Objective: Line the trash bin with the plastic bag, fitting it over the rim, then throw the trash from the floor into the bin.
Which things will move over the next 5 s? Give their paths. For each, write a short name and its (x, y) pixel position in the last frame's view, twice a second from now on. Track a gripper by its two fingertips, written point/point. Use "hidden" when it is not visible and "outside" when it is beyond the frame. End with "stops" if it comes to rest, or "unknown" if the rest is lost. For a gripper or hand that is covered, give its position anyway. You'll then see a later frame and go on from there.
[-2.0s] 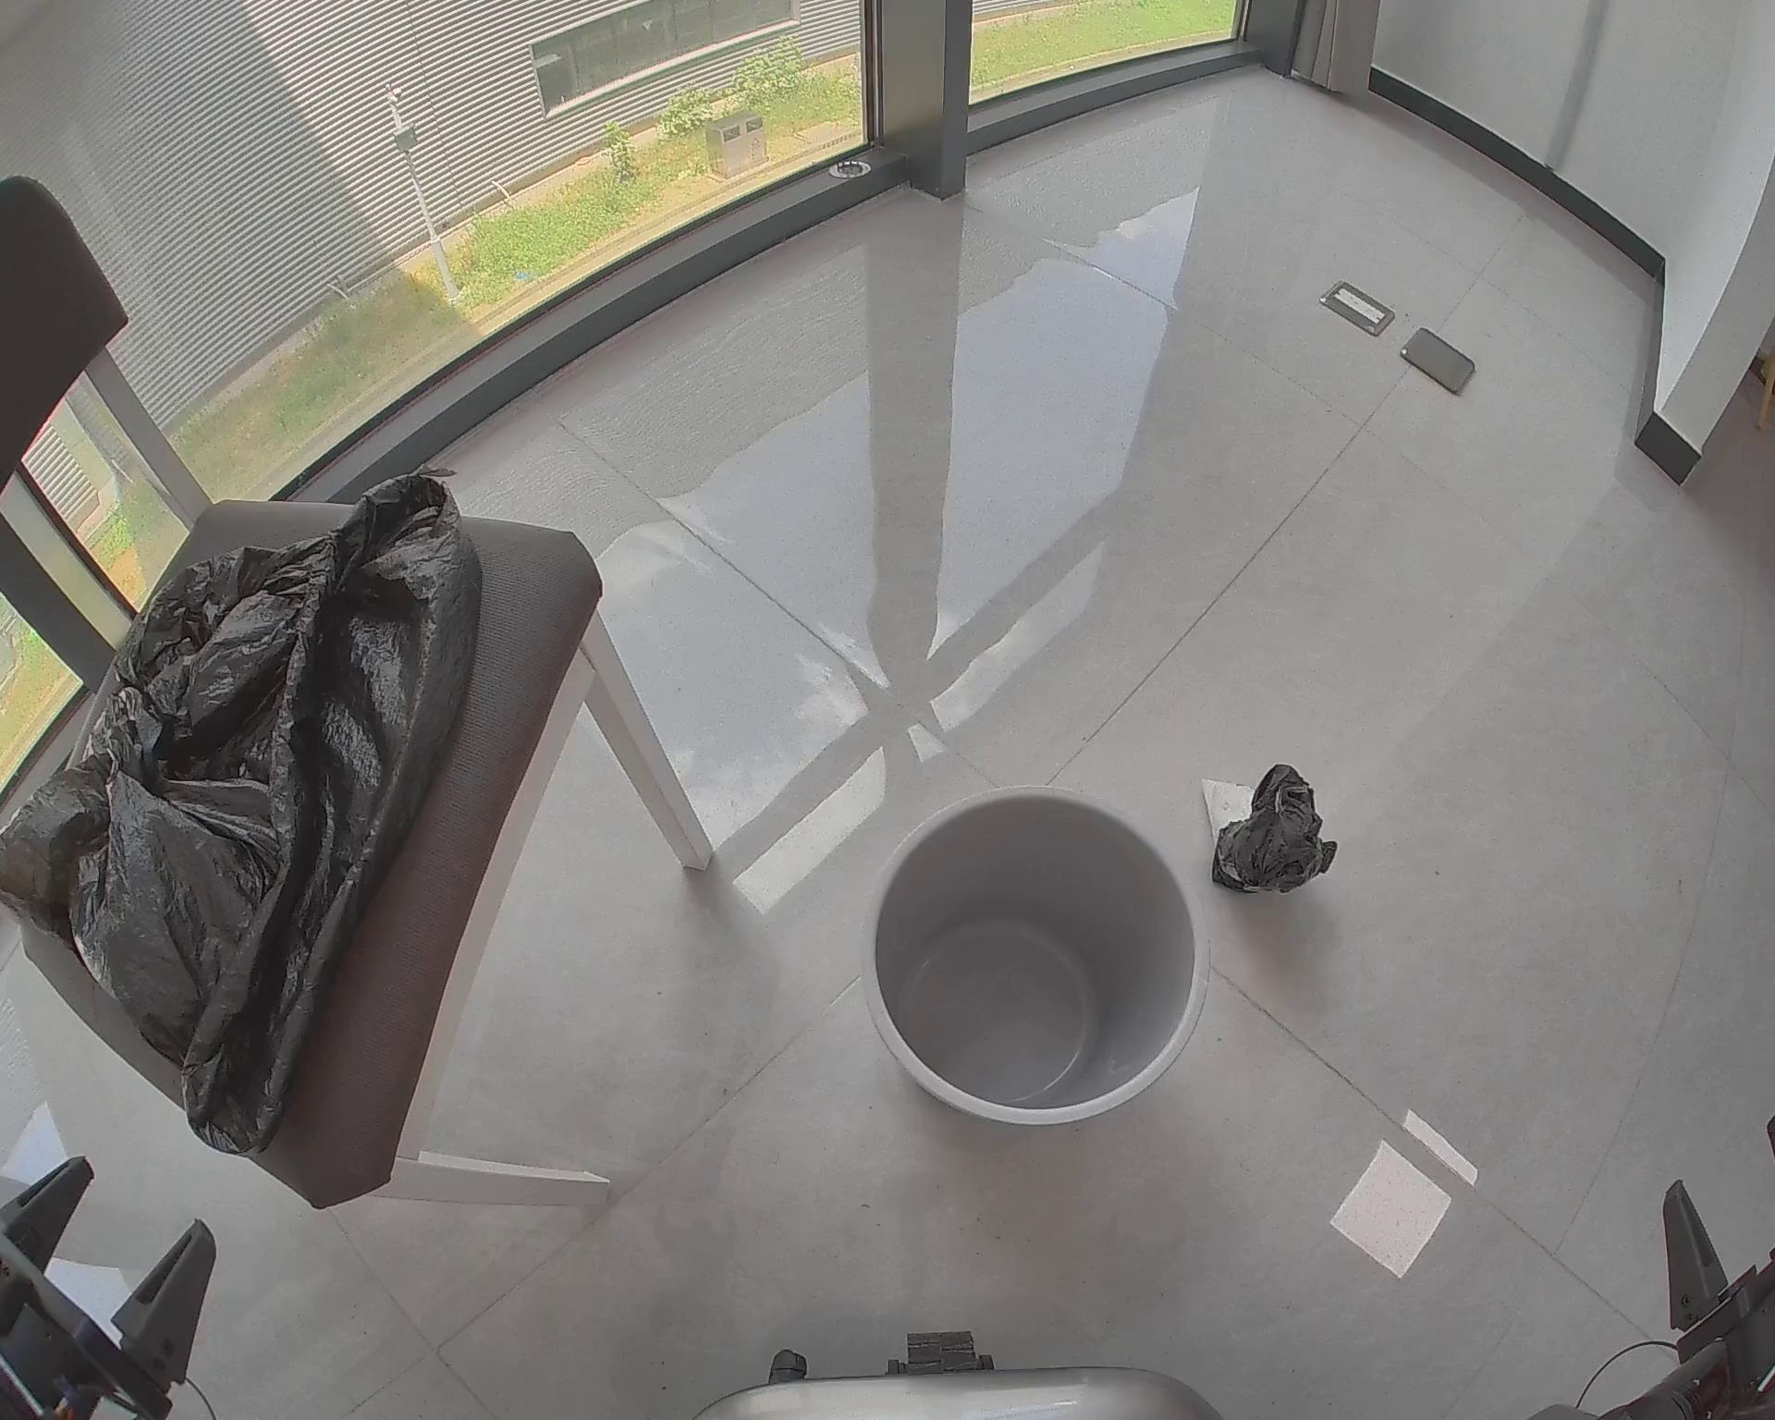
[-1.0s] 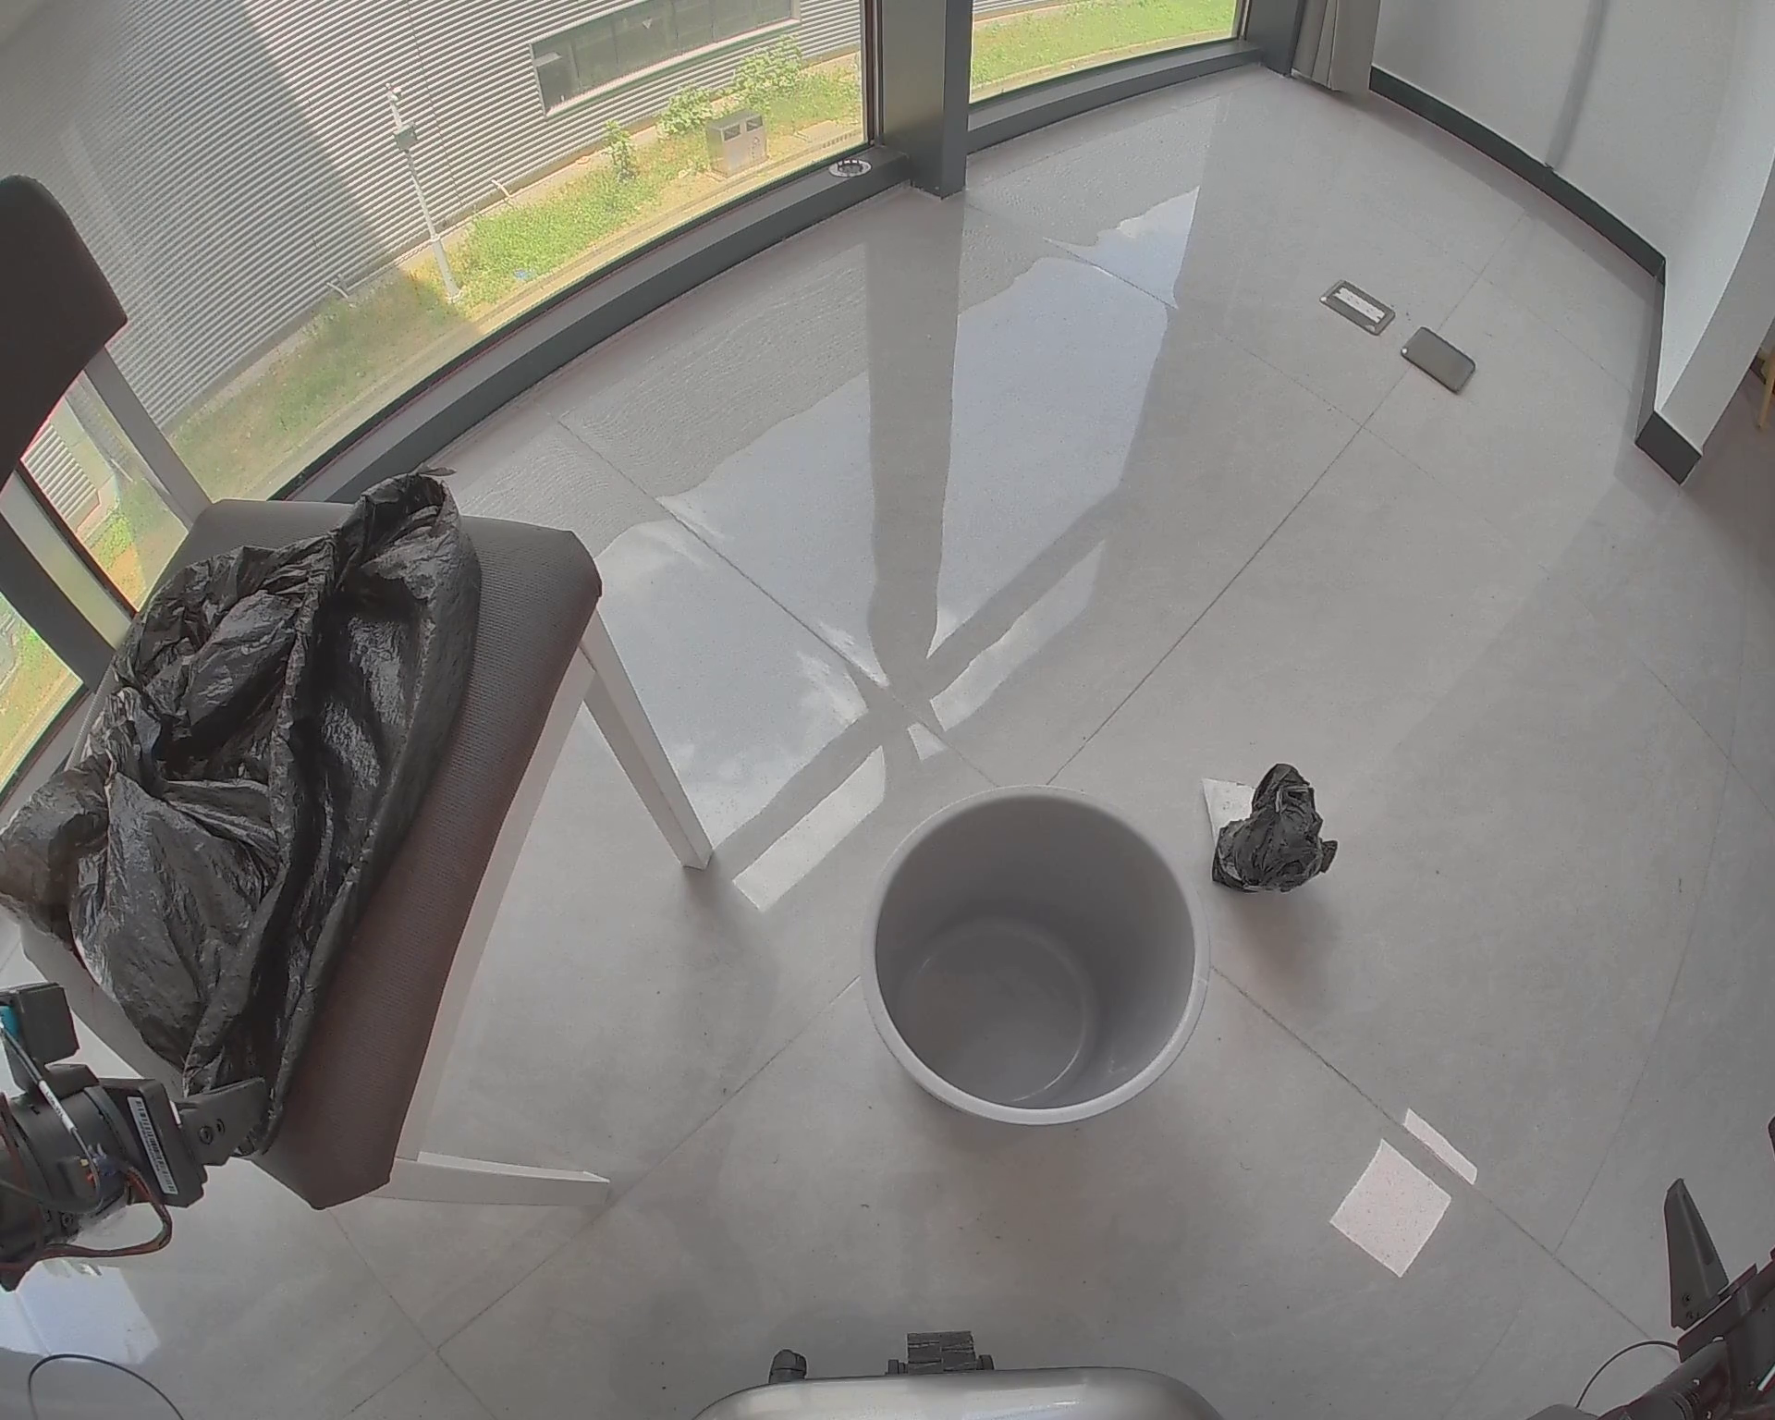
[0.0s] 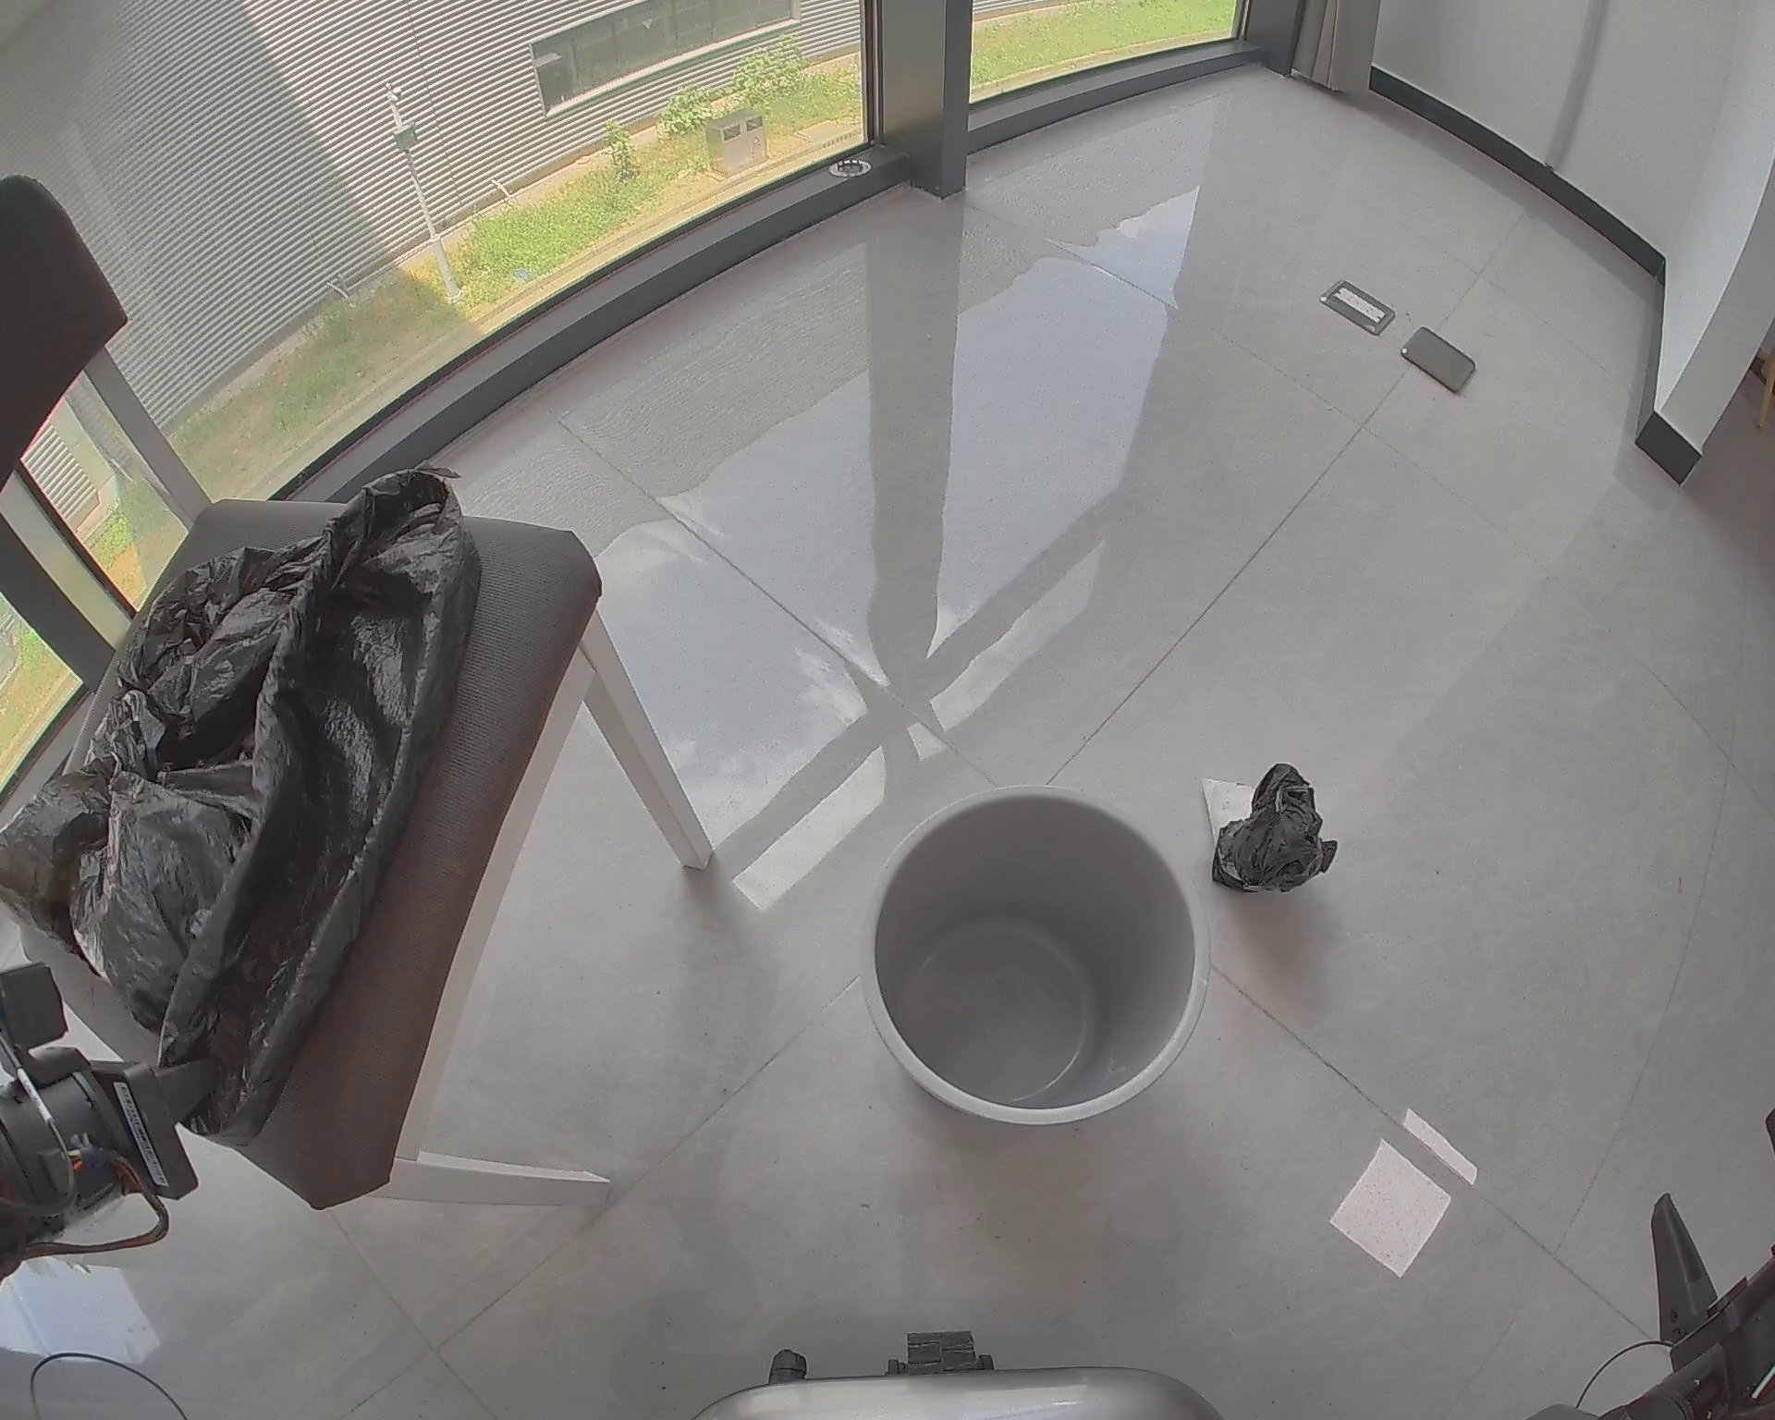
black plastic bin liner: (258, 782) (269, 763) (317, 706) (365, 649) (555, 693) (485, 727) (527, 790) (539, 825) (541, 799) (648, 688) (718, 661)
robot's left gripper: (206, 1079)/(211, 1079) (187, 971)/(192, 973) (187, 777)/(191, 781) (389, 392)/(390, 397) (429, 313)/(418, 324) (84, 431)/(43, 466) outside (153, 619)/(103, 681) (178, 503)/(132, 553) (492, 52)/(483, 57) outside
robot's right gripper: (1667, 1189)/(1769, 1115) (1718, 1155)/outside (1754, 909)/outside (1574, 775)/(1642, 724) (1511, 733)/(1572, 719) (1430, 630)/(1485, 670) (1220, 603)/(1292, 650) (1002, 578)/(1086, 632) (912, 837)/(1008, 853) (997, 1035)/(1075, 987) (1004, 1153)/(1077, 1062)

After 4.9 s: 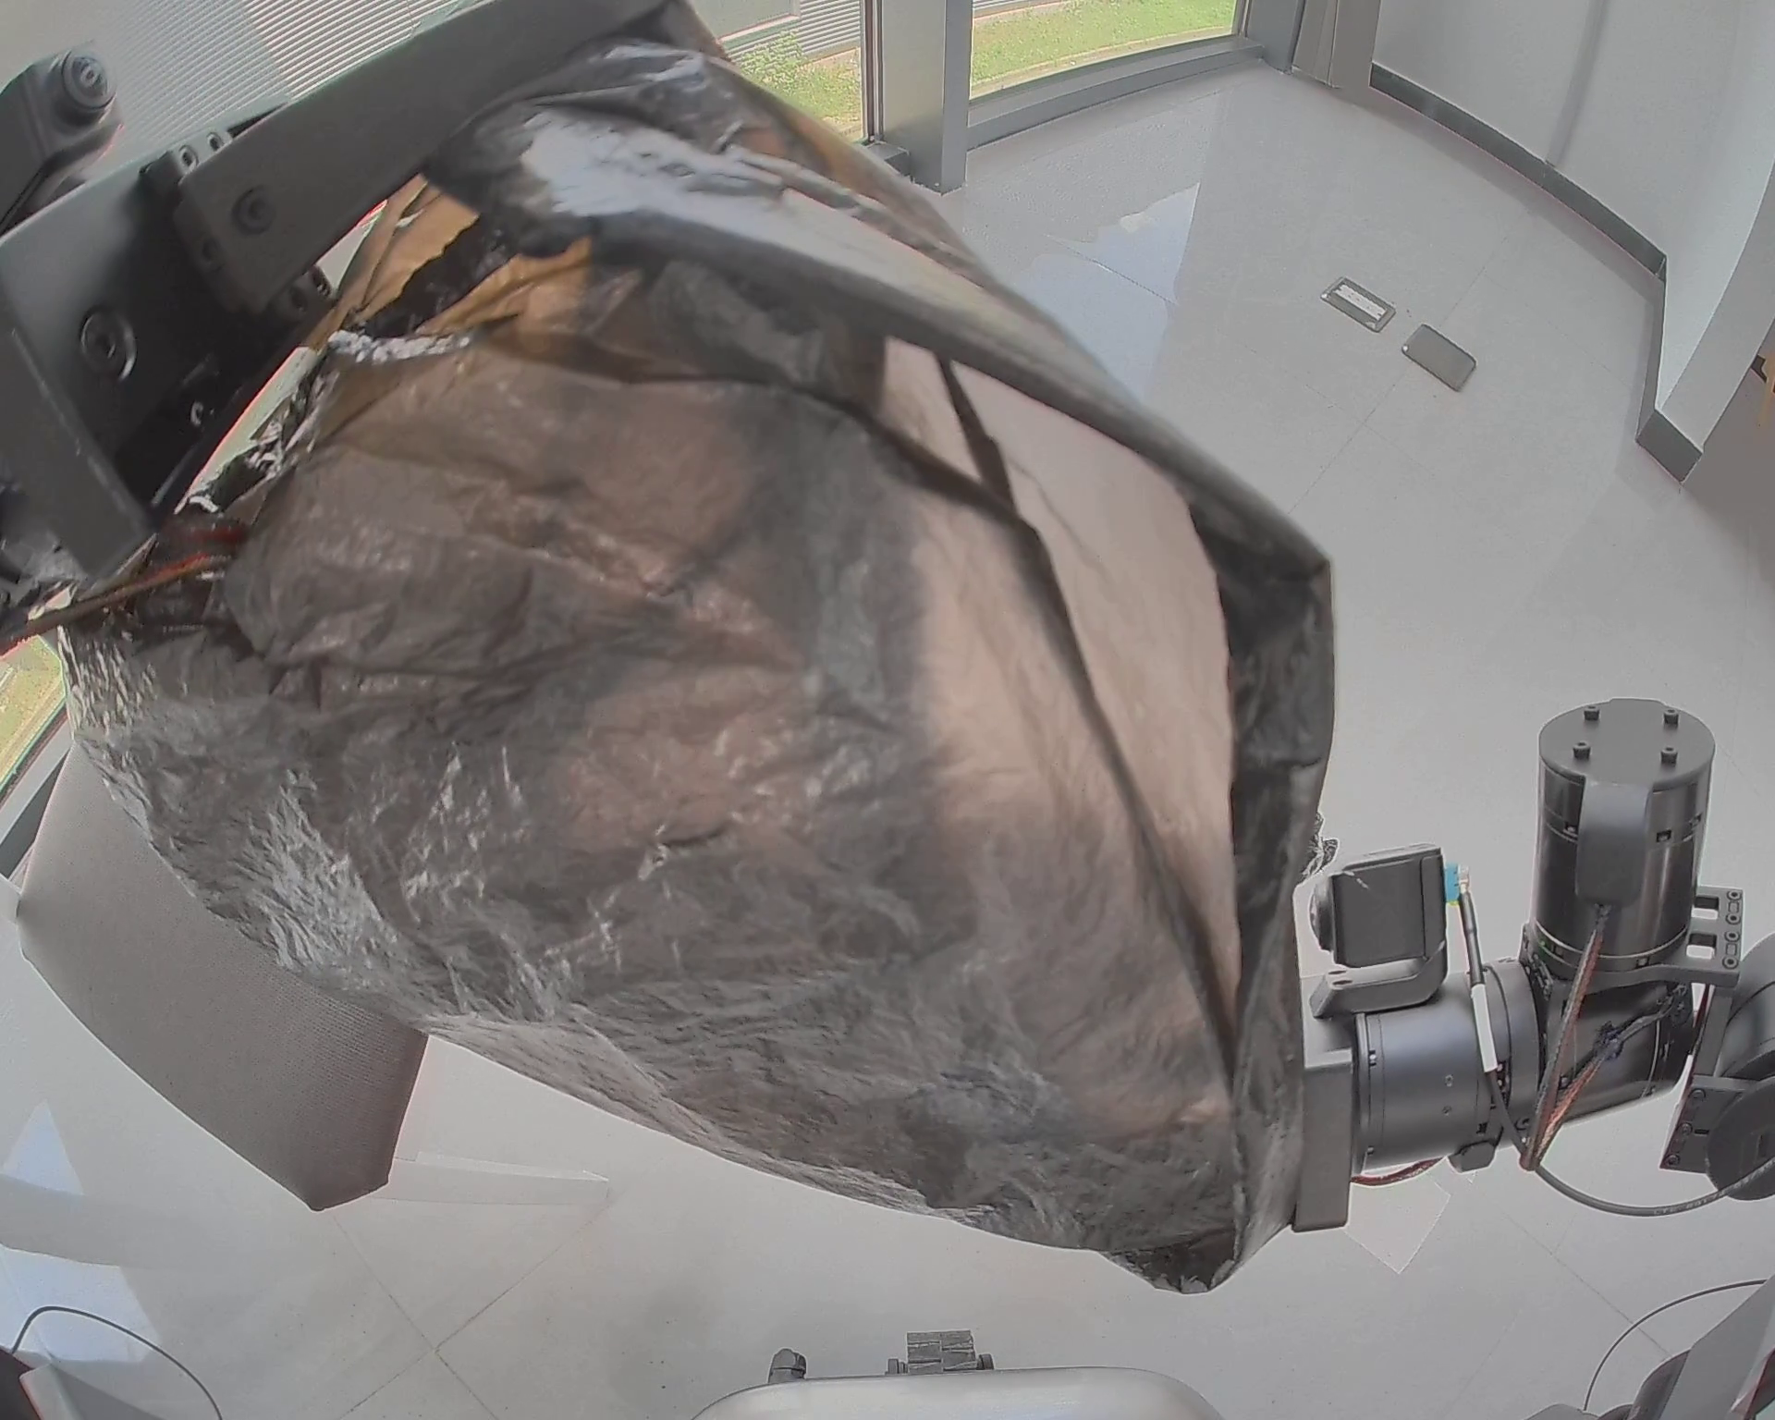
black plastic bin liner: (743, 666) (616, 643) (541, 610) (743, 679) (1048, 763) (1120, 813) (1139, 852) (1122, 883) (1104, 913) (1102, 939) (1124, 945)
robot's left gripper: outside outside outside (706, 94)/(710, 92) (960, 408)/(968, 410) (994, 588)/(1000, 591) (993, 683)/(999, 686) (982, 748)/(988, 751) (995, 745)/(1000, 748) (1082, 761)/(1088, 762) (1107, 775)/(1112, 776)
robot's right gripper: (1016, 1139)/(1086, 1055) (964, 1182)/(1044, 1089) (1001, 1145)/(1010, 1133) (1214, 1022)/(1217, 1018) (1380, 927)/(1384, 923) (1413, 894)/(1417, 890) (1388, 881)/(1393, 877) (1234, 924)/(1239, 921) (1195, 983)/(1199, 979) (1283, 997)/(1288, 994) (1313, 979)/(1318, 976)

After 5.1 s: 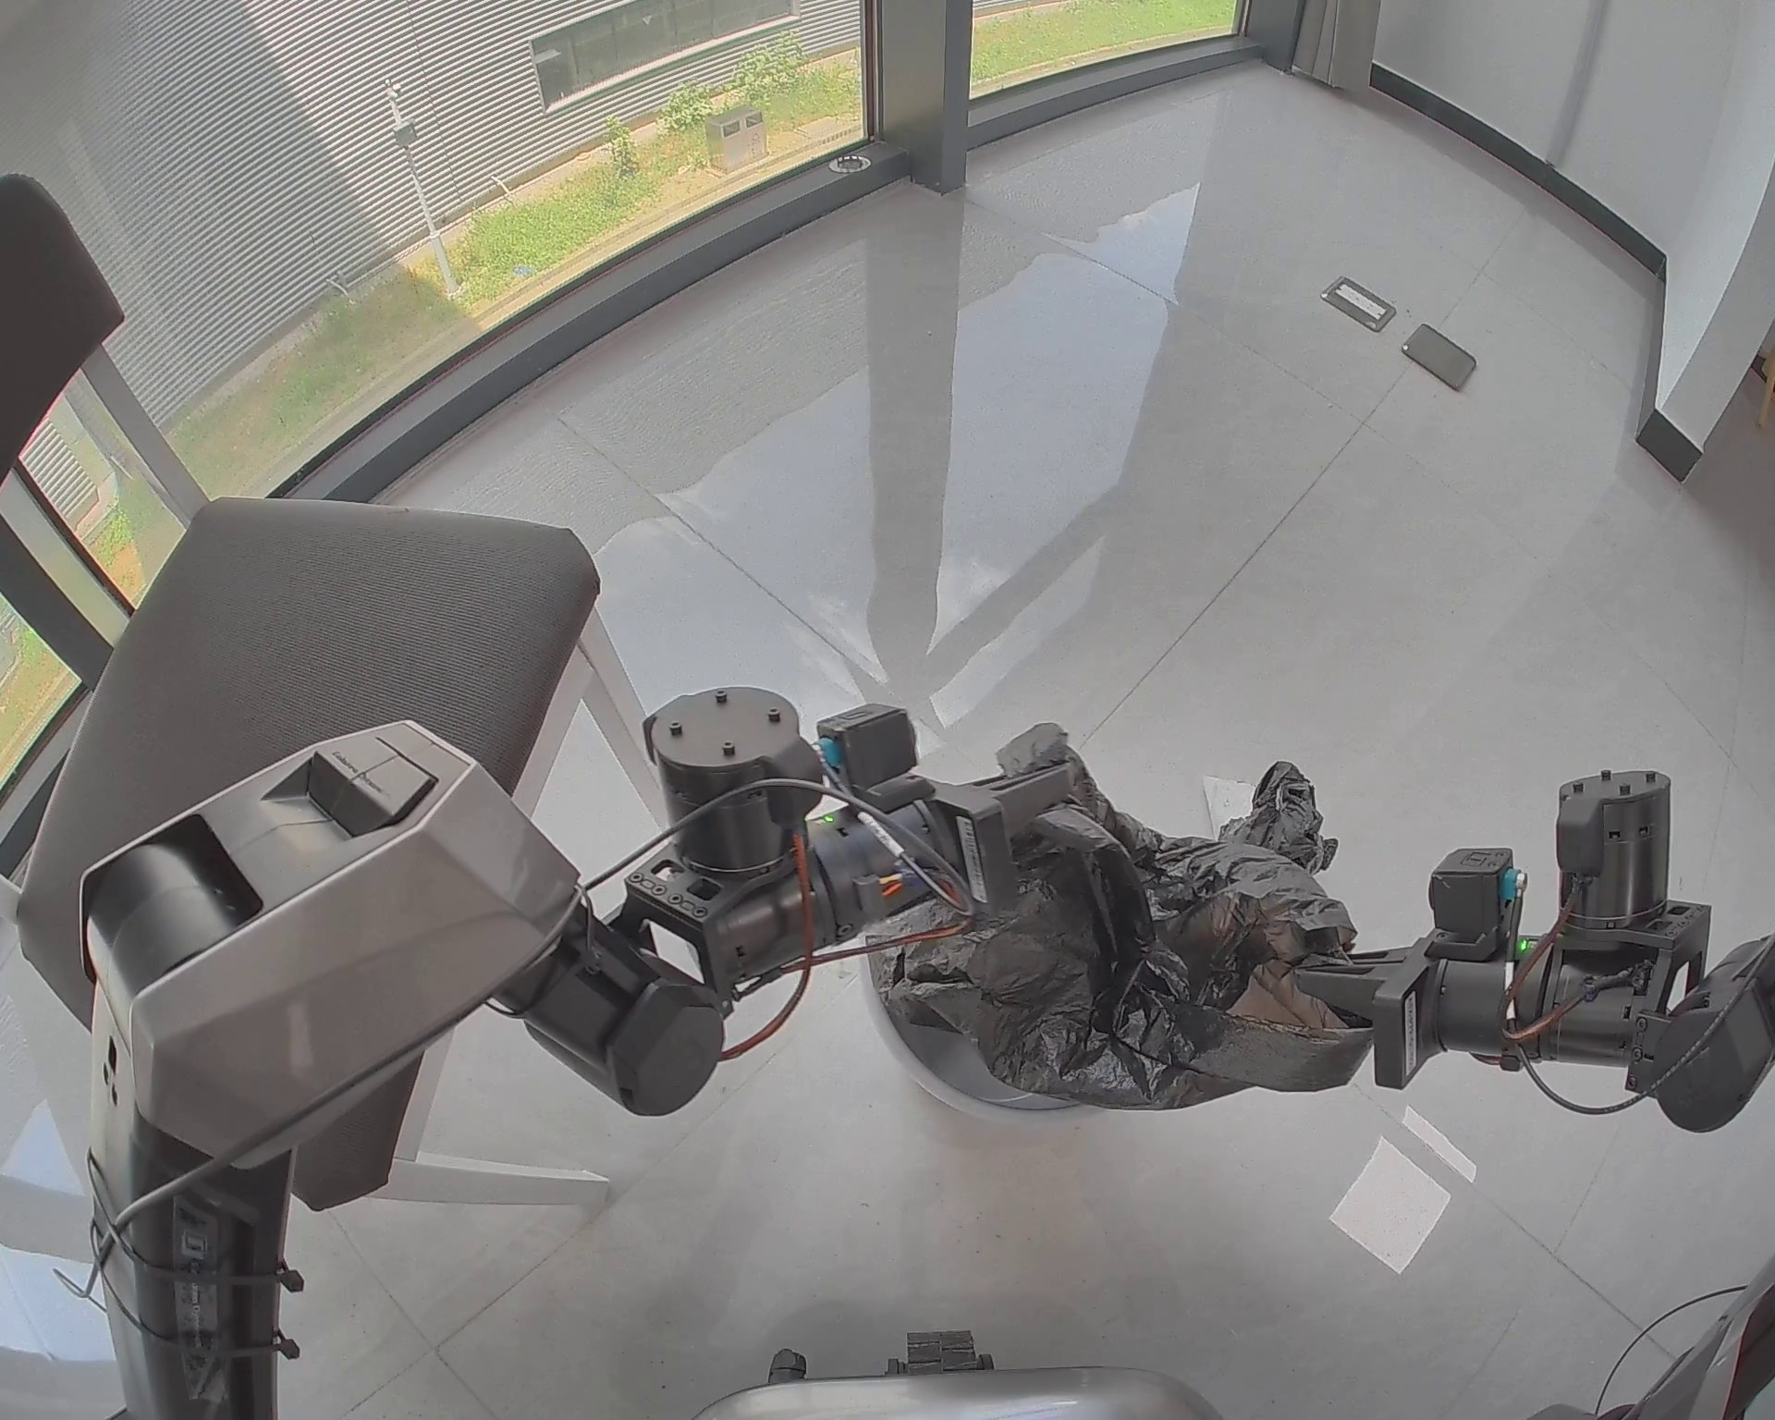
black plastic bin liner: (1126, 946) (1096, 921) (1076, 901) (1063, 879) (1058, 856) (1027, 865) (1016, 861) (1010, 860) stops
robot's left gripper: (1070, 771)/(1075, 772) (943, 786)/(948, 787) (905, 823)/(909, 825) (902, 775)/(907, 776) (905, 730)/(909, 731) (909, 739)/(914, 740) (877, 770)/(908, 774) (817, 756)/(926, 771) (789, 752)/(898, 769) (808, 733)/(918, 754) (871, 680)/(997, 716)
robot's right gripper: (1307, 967)/(1312, 963) (1291, 916)/(1296, 912) (1280, 884)/(1285, 881) (1259, 838)/(1263, 835) (1257, 794)/(1287, 780) (1231, 813)/(1321, 757) (1121, 908)/(1212, 827) (1061, 915)/(1148, 823) (1041, 909)/(1121, 817) stops

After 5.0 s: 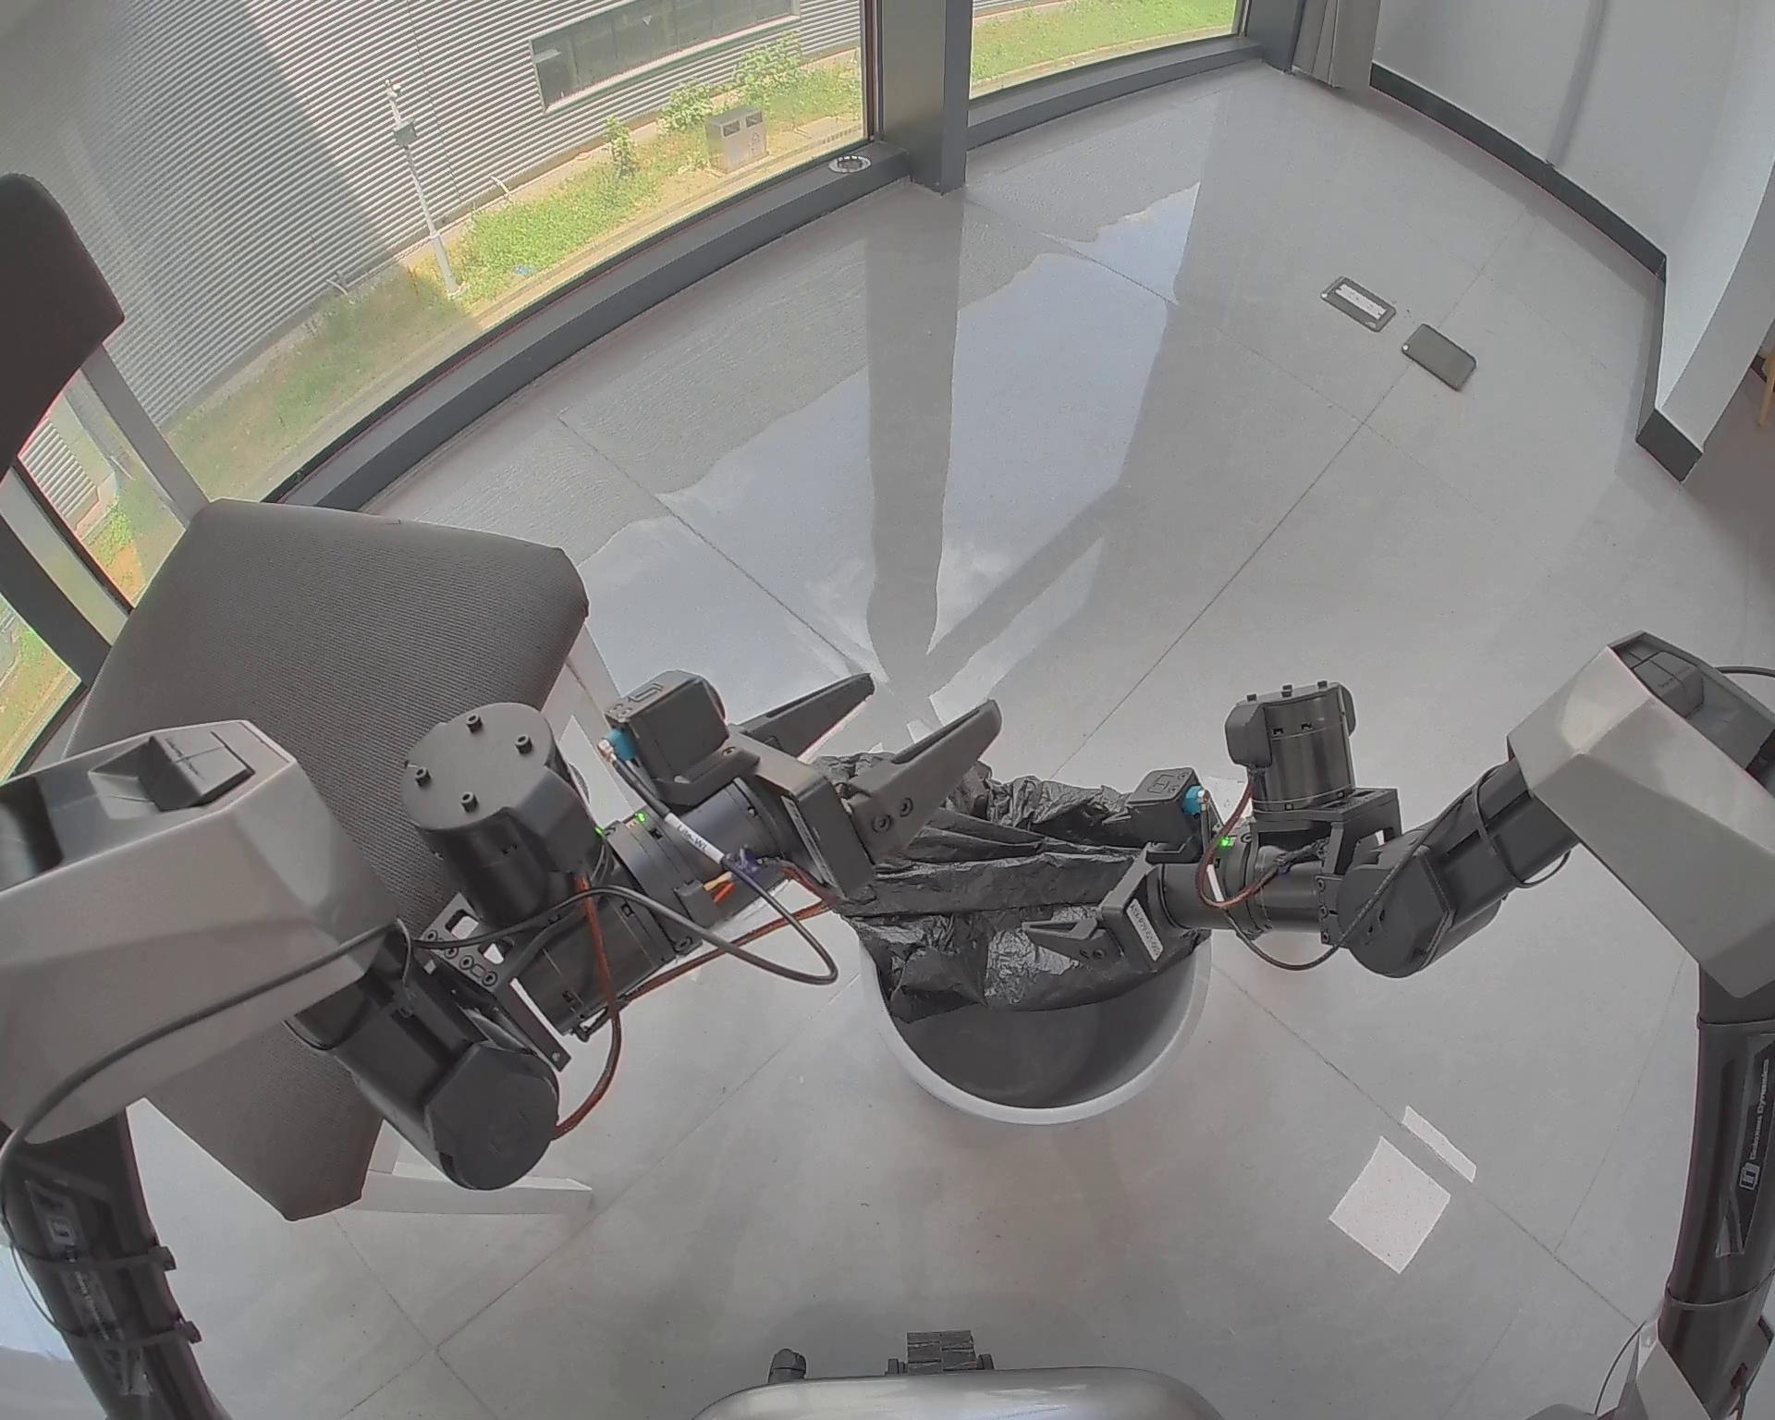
black plastic bin liner: (1004, 871) (998, 874) (990, 885) (985, 895) (983, 904) (988, 902) (995, 910) (1004, 947) (1016, 965) stops
robot's left gripper: (871, 680)/(997, 716) (841, 602)/(973, 634) (832, 598)/(963, 629) (821, 576)/(953, 606) (801, 575)/(934, 604) (774, 582)/(902, 605) (770, 578)/(897, 600) (769, 593)/(896, 617) (755, 595)/(880, 618) (740, 585)/(862, 602) (724, 555)/(846, 572)
robot's right gripper: (1042, 914)/(1121, 822) (1028, 932)/(1106, 840) (1058, 893)/(1063, 888) (1039, 936)/(1042, 932) (999, 1000)/(1003, 996) (1078, 952)/(1082, 948) (1027, 967)/(1030, 962) (992, 1081)/(995, 1076) (1003, 1133)/(1006, 1127) (992, 1191)/(1057, 1063) (1152, 975)/(1242, 862)

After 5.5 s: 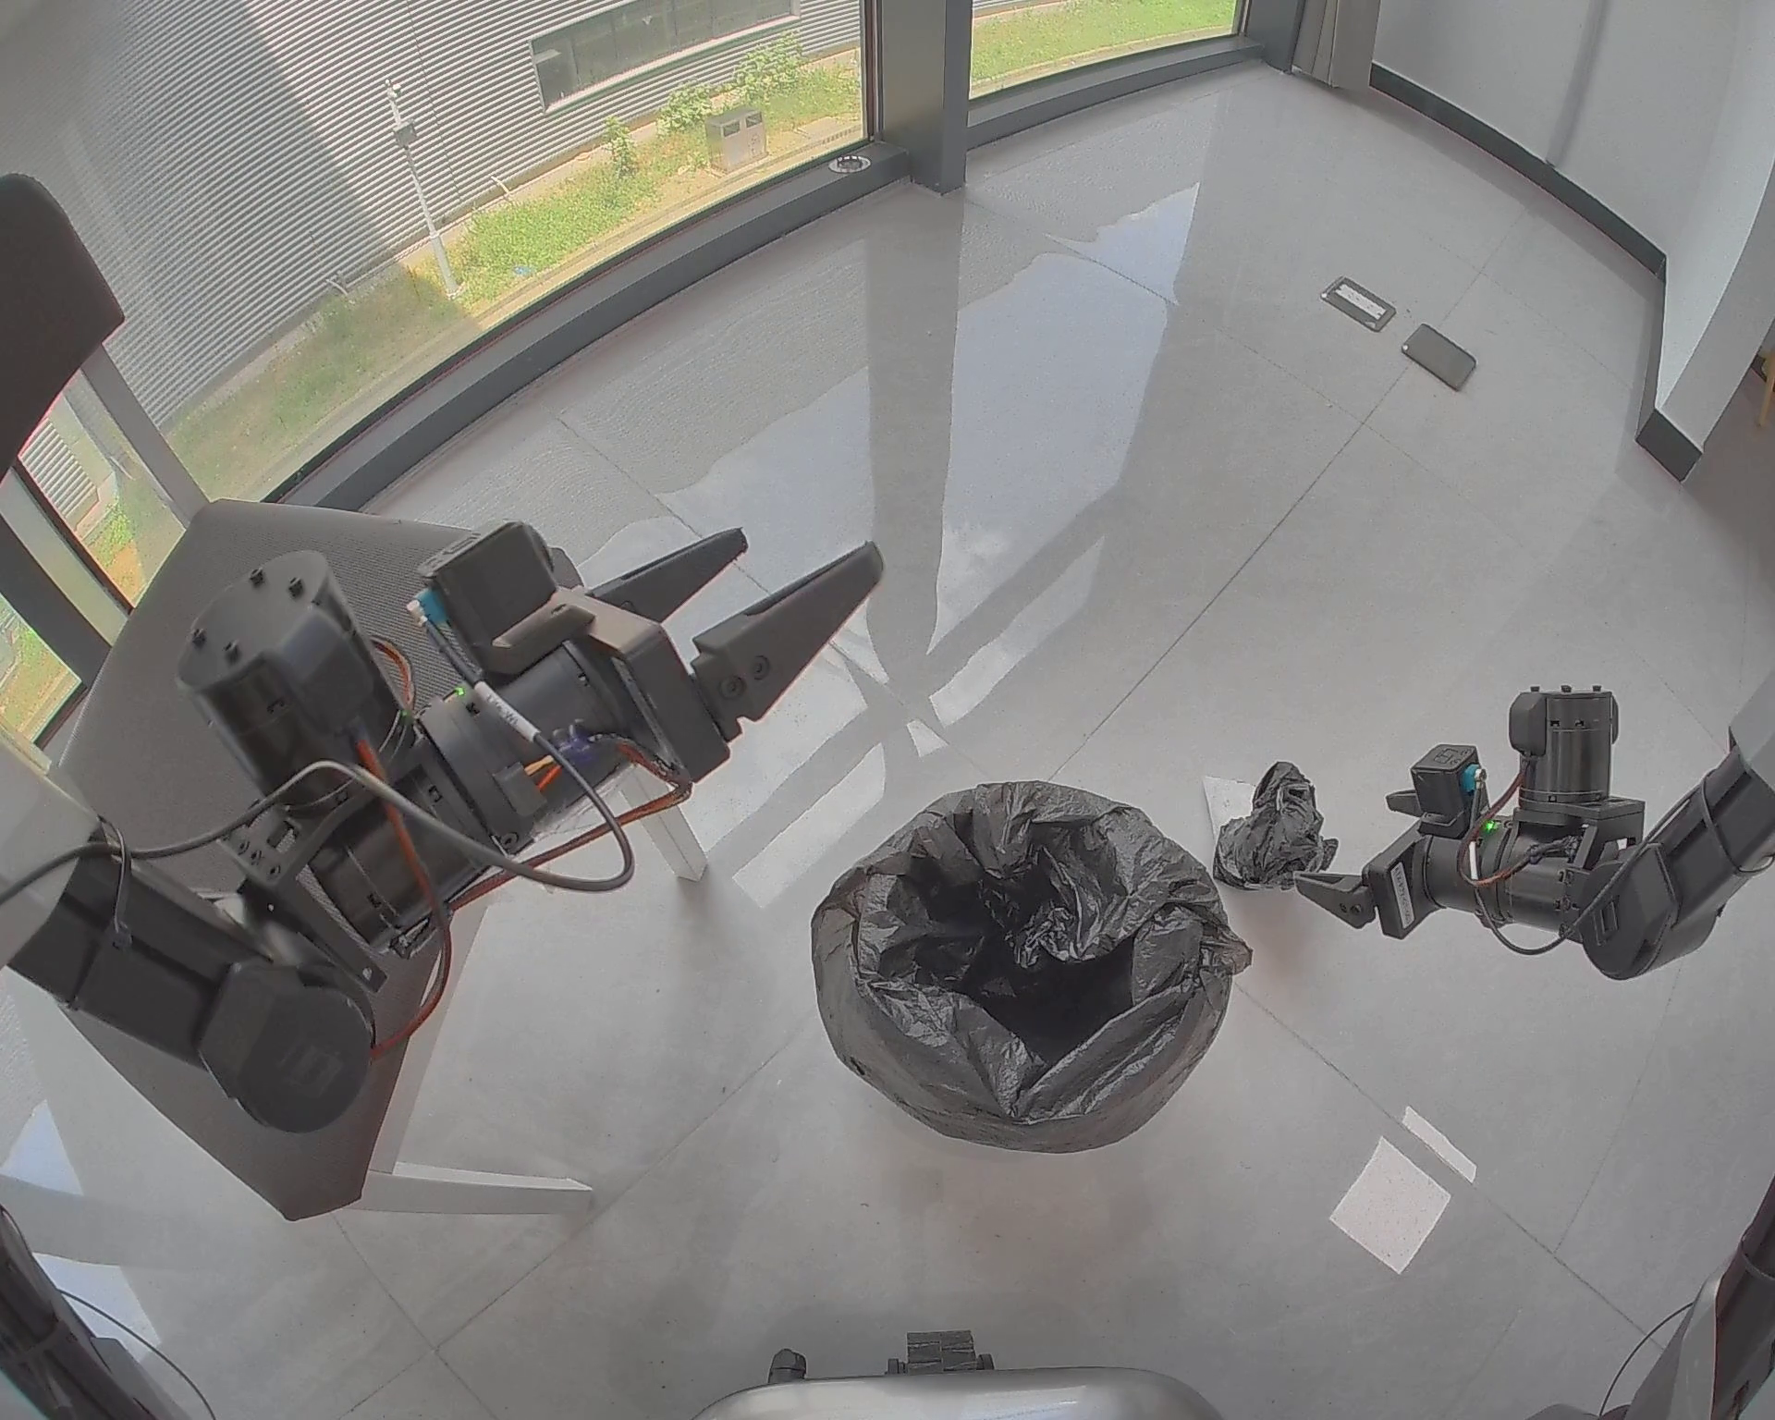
crumpled black and white trash: (1270, 832) (1270, 832) (1270, 832) (1268, 828) (1279, 758) (1259, 704) (1107, 774) (1037, 827) (1023, 868) (1009, 910) (988, 937)
robot's left gripper: (739, 538)/(874, 565) (697, 468)/(857, 502) (670, 457)/(834, 490) (671, 468)/(835, 501) (670, 480)/(834, 515) (651, 488)/(813, 522) (635, 510)/(795, 548) (624, 515)/(783, 549) (627, 529)/(786, 563) (611, 538)/(766, 570) (596, 533)/(750, 562)
robot's right gripper: (1310, 869)/(1400, 801) (1305, 857)/(1390, 805) (1284, 850)/(1365, 804) (1261, 843)/(1318, 814) (1293, 851)/(1299, 849) (1263, 669)/(1269, 663) (1107, 733)/(1114, 725) (1040, 902)/(1047, 894) (1059, 958)/(1065, 951) (1044, 944)/(1050, 937) (1018, 955)/(1030, 940)

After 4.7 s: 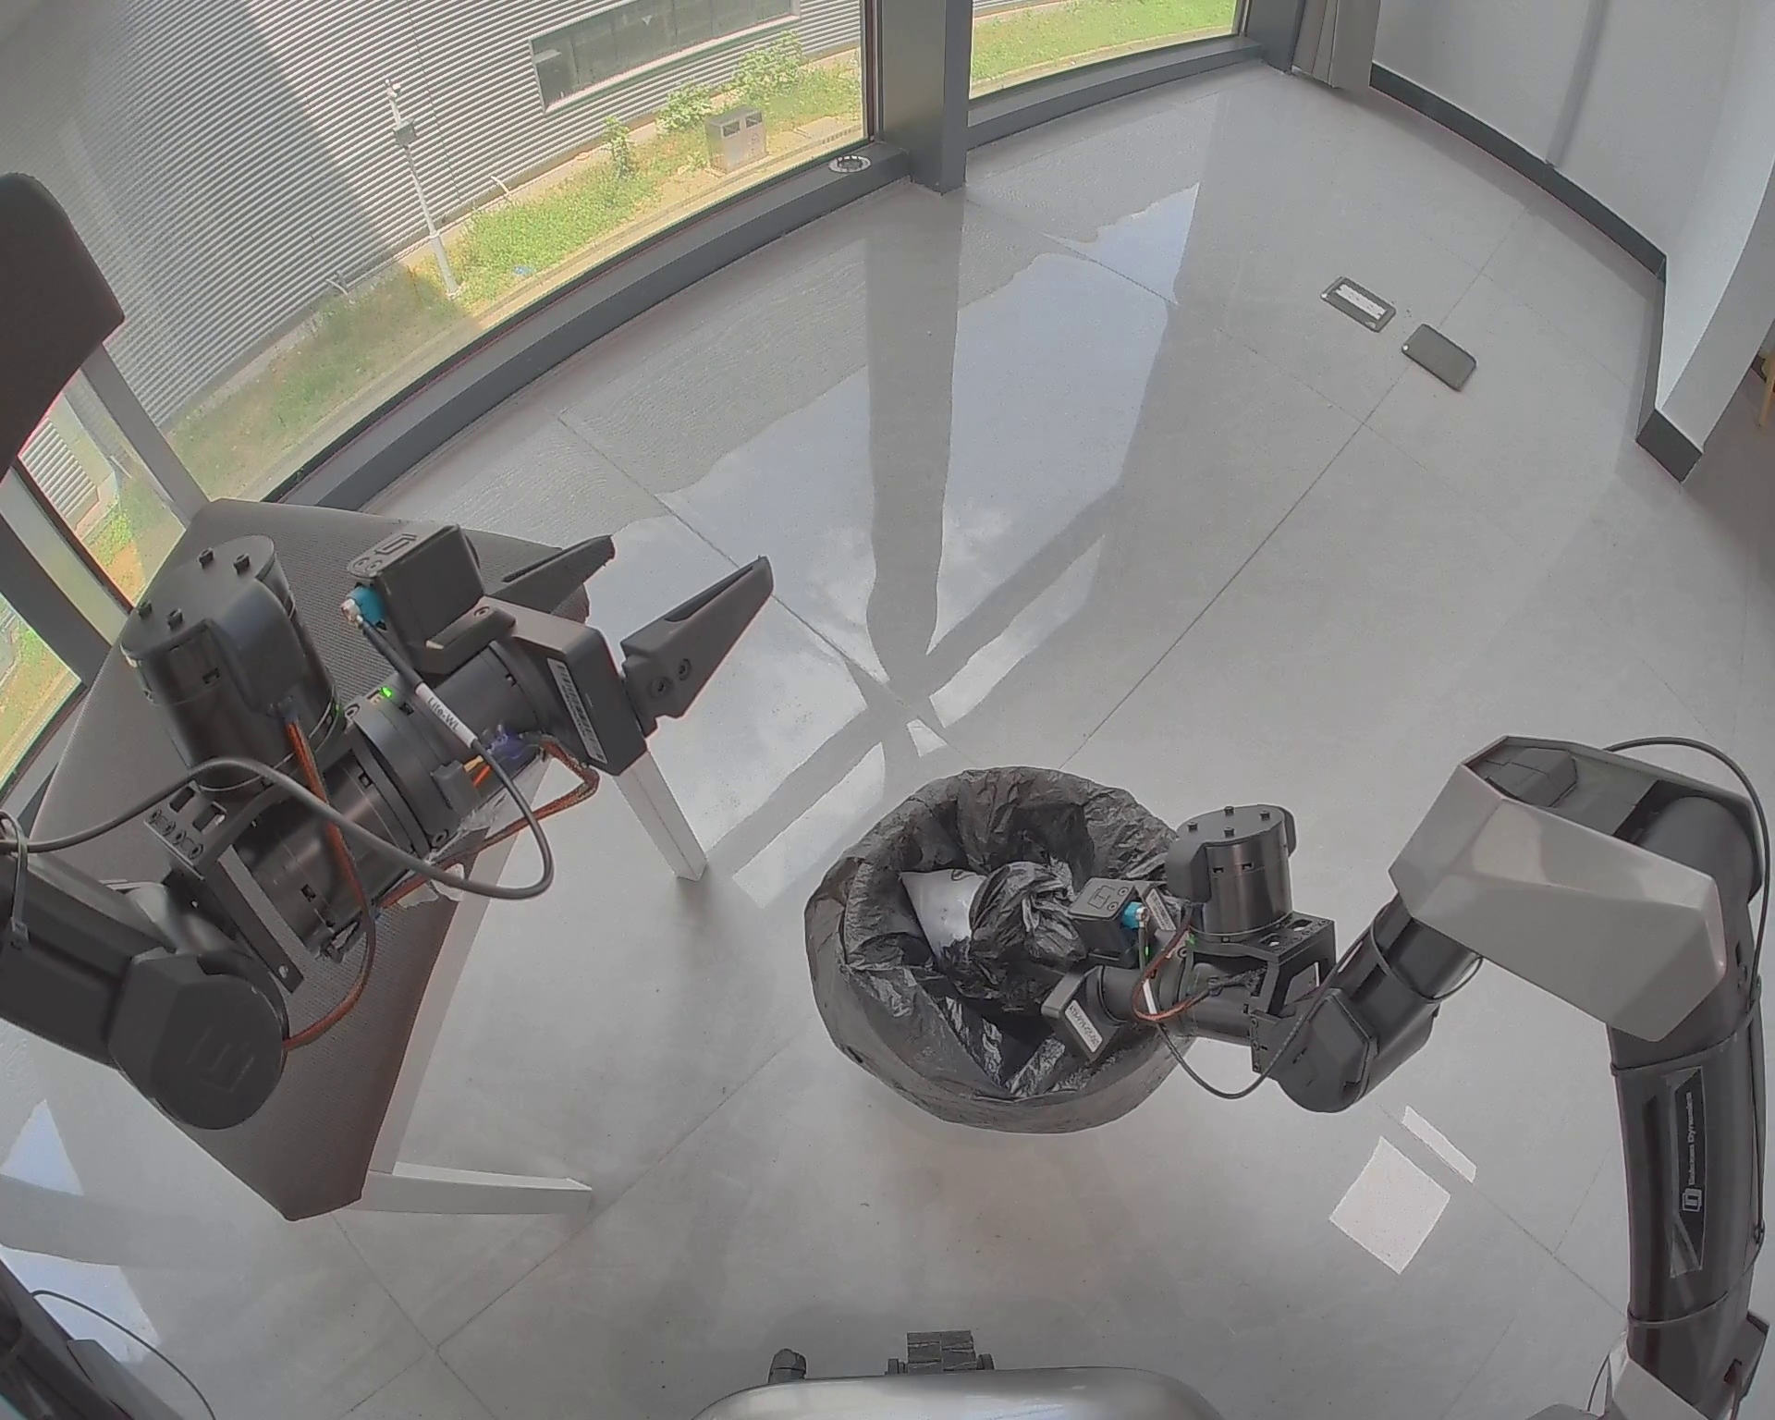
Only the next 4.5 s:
crumpled black and white trash: (1004, 926) (990, 945) (995, 960) (1000, 967) stops
robot's left gripper: (606, 546)/(761, 578) (594, 536)/(746, 565) (578, 514)/(731, 540) (505, 538)/(662, 586) (110, 572)/(221, 617) outside (5, 1125)/(122, 1212) (85, 1189)/(213, 1259) stops
robot's right gripper: (1031, 943)/(1036, 937) (989, 987)/(1055, 903) (1004, 946)/(1091, 836) (1160, 724)/(1280, 634) (1563, 559)/(1669, 537) outside (1680, 1183)/(1751, 1105) (1676, 1185)/outside (1678, 1179)/(1773, 1116) (1688, 1168)/outside

